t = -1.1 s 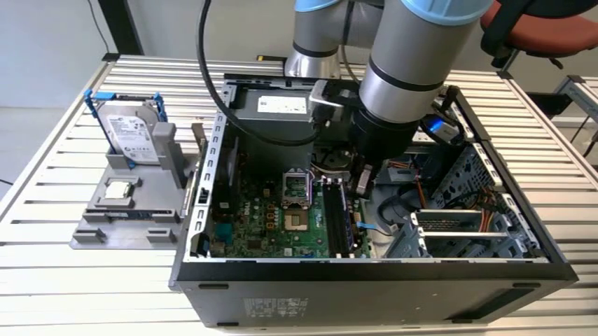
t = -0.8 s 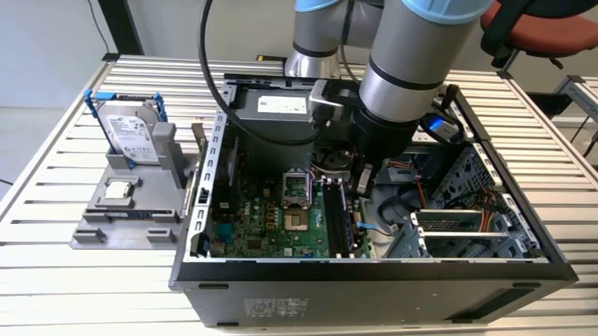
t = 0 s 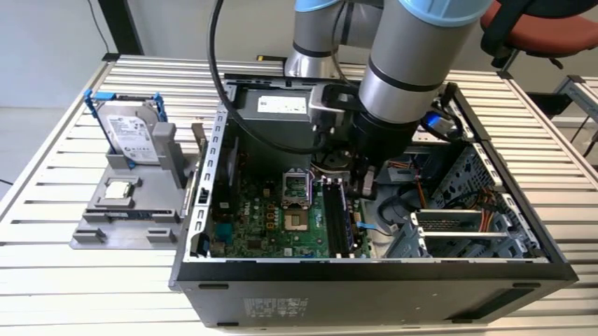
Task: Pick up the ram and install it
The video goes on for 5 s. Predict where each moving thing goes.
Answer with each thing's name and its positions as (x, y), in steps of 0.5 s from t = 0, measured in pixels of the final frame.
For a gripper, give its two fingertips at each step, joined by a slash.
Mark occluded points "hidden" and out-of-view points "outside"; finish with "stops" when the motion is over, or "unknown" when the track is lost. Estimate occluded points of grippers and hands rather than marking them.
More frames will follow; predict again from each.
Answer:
gripper: (352, 195)/(352, 195) (352, 196)/(352, 196) (351, 197)/(351, 197) (350, 198)/(350, 198) (349, 199)/(349, 199) (348, 200)/(348, 200) (349, 200)/(349, 200) (349, 200)/(349, 200) (352, 202)/(352, 202) (352, 205)/(352, 205) (351, 209)/(351, 209)

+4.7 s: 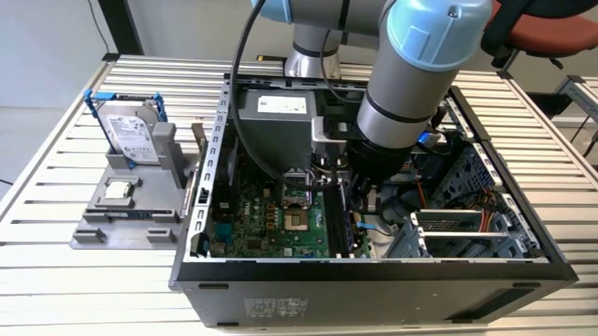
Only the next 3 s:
gripper: (352, 207)/(352, 207) (350, 210)/(350, 210) (350, 211)/(350, 211) (352, 203)/(352, 203) (355, 195)/(355, 195) (359, 186)/(359, 186) (362, 177)/(362, 177)

